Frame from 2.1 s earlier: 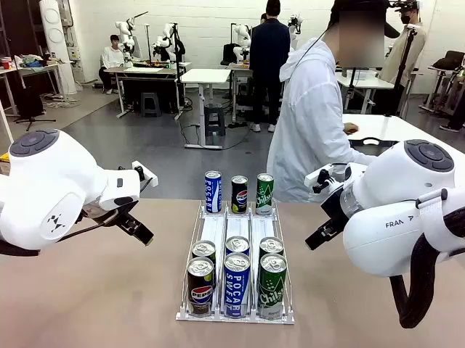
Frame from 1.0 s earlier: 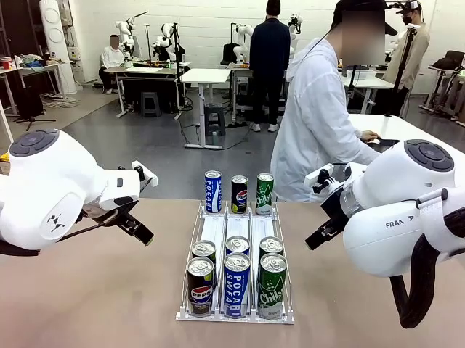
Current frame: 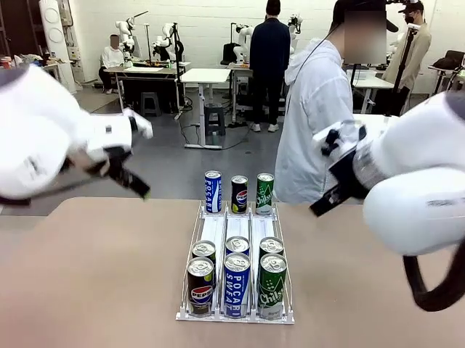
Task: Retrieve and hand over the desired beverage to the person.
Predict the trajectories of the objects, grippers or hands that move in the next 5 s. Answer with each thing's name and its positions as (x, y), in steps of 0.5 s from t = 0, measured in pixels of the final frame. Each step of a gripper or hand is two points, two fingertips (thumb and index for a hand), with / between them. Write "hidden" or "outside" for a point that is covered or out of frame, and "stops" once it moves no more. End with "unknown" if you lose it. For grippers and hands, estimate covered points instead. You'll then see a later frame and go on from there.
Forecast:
black serving tray: (394, 155) (394, 155) (394, 155) (392, 154) (380, 151) (355, 151) (335, 152) (300, 151) (260, 148) (242, 143) (239, 142)
hand on the left: outside (417, 165)/(421, 173) (417, 165)/(421, 173) (415, 164)/(419, 172) (399, 160)/(404, 168) (354, 158)/(358, 166) (304, 153)/(308, 163) (258, 147)/(259, 157) (215, 140)/(212, 150) (195, 132)/(189, 140) (191, 131)/(182, 141)
hand on the right: outside (368, 138)/(376, 138) (369, 138)/(378, 138) (369, 138)/(377, 138) (362, 134)/(371, 134) (359, 134)/(367, 134) (361, 142)/(367, 143) (335, 146)/(341, 148) (303, 146)/(308, 151) (297, 140)/(299, 150) (293, 137)/(301, 147)
robot's left gripper: (146, 188)/(121, 171) (152, 121)/(125, 105) (134, 115)/(119, 115) (51, 101)/(40, 114) (34, 95)/(19, 111) (38, 99)/(24, 113) stops
robot's right gripper: (341, 187)/(315, 205) (372, 147)/(341, 168) (399, 149)/(380, 154) outside/(457, 123) outside stops

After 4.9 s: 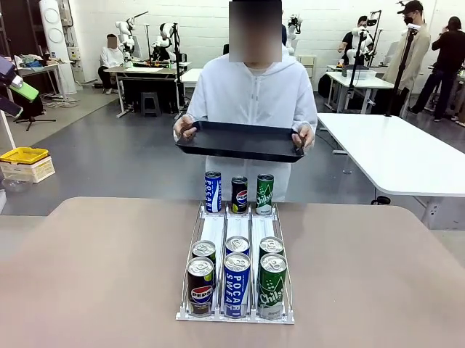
black serving tray: (241, 141) (232, 146) (228, 149) (232, 149) (240, 147) (246, 148) (248, 150) (248, 152) stops
black Pepsi can: (239, 194) (239, 194) (239, 194) (239, 194) (239, 194) (239, 194) (239, 190) (240, 179) (237, 140) (241, 142) (240, 178)
hand on the left: (194, 130)/(185, 139) (181, 134)/(171, 146) (175, 137)/(165, 150) (180, 138)/(172, 149) (206, 144)/(199, 153) (233, 155)/(226, 161) (249, 169)/(233, 176) (249, 162)/(234, 170) (246, 119)/(227, 126) (250, 121)/(232, 128) (248, 159)/(233, 166)
hand on the right: (295, 136)/(303, 146) (285, 140)/(294, 149) (282, 144)/(291, 152) (288, 144)/(295, 154) (291, 142)/(295, 151) (293, 143)/(297, 151) (292, 144)/(297, 154) (292, 146)/(298, 155) stops

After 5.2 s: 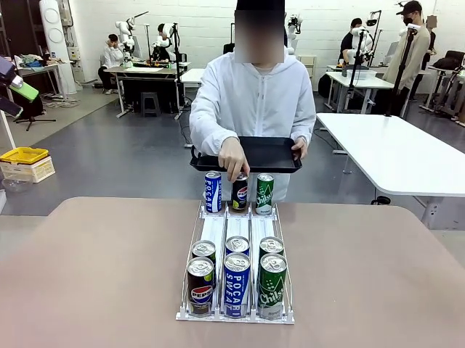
black serving tray: (246, 154) (248, 155) (247, 155) (240, 156) (237, 157) (237, 157) (238, 154) (241, 151) (242, 150) stops
hand on the left: (248, 174)/(233, 181) (237, 170)/(221, 178) (187, 144)/(182, 156) (187, 147)/(185, 158) (185, 148)/(182, 159) (185, 148)/(181, 159) (185, 146)/(182, 157) (188, 144)/(185, 154) outside outside outside
hand on the right: (292, 149)/(298, 157) (294, 149)/(300, 158) (292, 150)/(298, 160) (286, 152)/(291, 161) (283, 152)/(289, 162) (282, 151)/(288, 161) (283, 148)/(289, 158) (287, 145)/(291, 155) (291, 143)/(293, 154) stops
robot's left gripper: (38, 99)/(24, 113) (38, 99)/(24, 113) (38, 99)/(24, 113) (98, 164)/(77, 160) (164, 220)/(119, 215) (180, 217)/(135, 217) (178, 217)/(132, 216) (189, 237)/(143, 232) (199, 257)/(154, 251) (211, 265)/(167, 262) (216, 270)/(172, 266)

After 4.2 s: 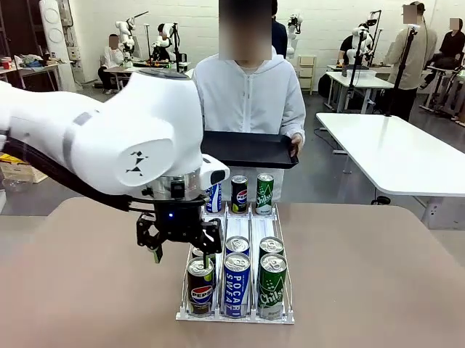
black Pepsi can: (201, 286) (201, 286) (201, 286) (201, 286) (201, 286) (201, 286) (199, 286) (198, 286) (198, 260) (203, 234) (213, 209)
black Pepsi can: (204, 268) (204, 268) (204, 268) (204, 268) (204, 268) (204, 268) (204, 268) (204, 268) (201, 279) (199, 286) (199, 286)
robot's left gripper: (204, 264)/(159, 259) (214, 264)/(170, 261) (216, 273)/(173, 270) (216, 275)/(174, 271) (215, 274)/(172, 270) (213, 273)/(171, 270) (199, 276)/(190, 276) (202, 276)/(188, 275) (210, 268)/(184, 265) (209, 199)/(179, 194) (229, 148)/(203, 146)

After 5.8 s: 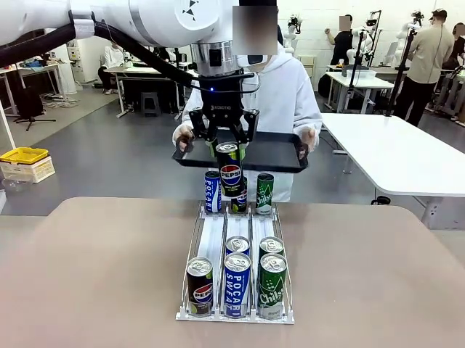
black serving tray: (240, 150) (232, 173) (232, 176) (230, 177) (233, 177) (234, 178) (235, 180) (235, 181) (236, 175) stops
black Pepsi can: (230, 170) (230, 168) (230, 168) (230, 168) (228, 171) (217, 157) (210, 159) (206, 167) (206, 157) stops
hand on the left: (192, 136)/(183, 149) (177, 152)/(166, 165) (174, 157)/(165, 171) (172, 159)/(163, 172) (174, 159)/(166, 172) (177, 159)/(168, 172) (179, 162)/(170, 174) (181, 165)/(171, 176) (180, 158)/(171, 170) stops
hand on the right: (304, 140)/(303, 154) (296, 157)/(302, 172) (295, 160)/(301, 174) (293, 161)/(299, 175) (295, 162)/(302, 175) (298, 163)/(304, 177) (298, 164)/(304, 178) (297, 166)/(304, 179) (297, 165)/(305, 177) (298, 161)/(305, 175) (298, 159)/(305, 173)
robot's left gripper: (240, 159)/(217, 156) (239, 157)/(216, 154) (239, 157)/(216, 154) (239, 157)/(216, 154) (239, 158)/(216, 155) (226, 149)/(205, 144) (217, 142)/(198, 138) (213, 158)/(195, 154) (217, 156)/(191, 152) (219, 154)/(189, 149) (221, 142)/(190, 138)

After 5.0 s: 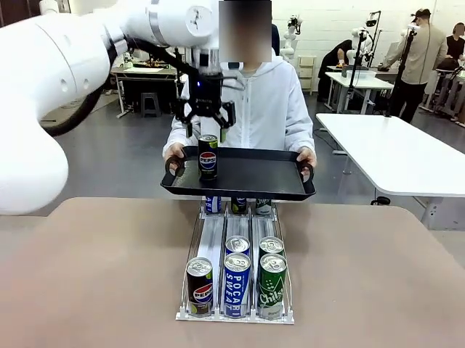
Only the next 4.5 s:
black serving tray: (238, 173) (238, 157) (232, 145) (234, 150) (236, 155) stops
black Pepsi can: (208, 157) (209, 143) (208, 131) (211, 138) (214, 145) (214, 144) (215, 143) stops
hand on the left: (182, 156)/(174, 168) (185, 143)/(176, 154) (187, 133)/(179, 143) (187, 139)/(182, 149) (188, 145)/(185, 156) (189, 149)/(186, 156) stops
hand on the right: (298, 159)/(305, 173) (296, 144)/(303, 159) (287, 131)/(291, 145) (287, 140)/(290, 152) (287, 149)/(288, 158) (288, 147)/(290, 157) (290, 147)/(296, 157) (290, 144)/(298, 156) (273, 157)/(287, 170) (256, 171)/(276, 183)
robot's left gripper: (221, 142)/(190, 138) (200, 86)/(170, 85) (145, 128)/(117, 126) (134, 174)/(106, 166) (133, 173)/(105, 167) (133, 173)/(105, 167) (121, 158)/(97, 152) (60, 134)/(48, 133) (20, 122)/(11, 125) (26, 126)/(17, 129)

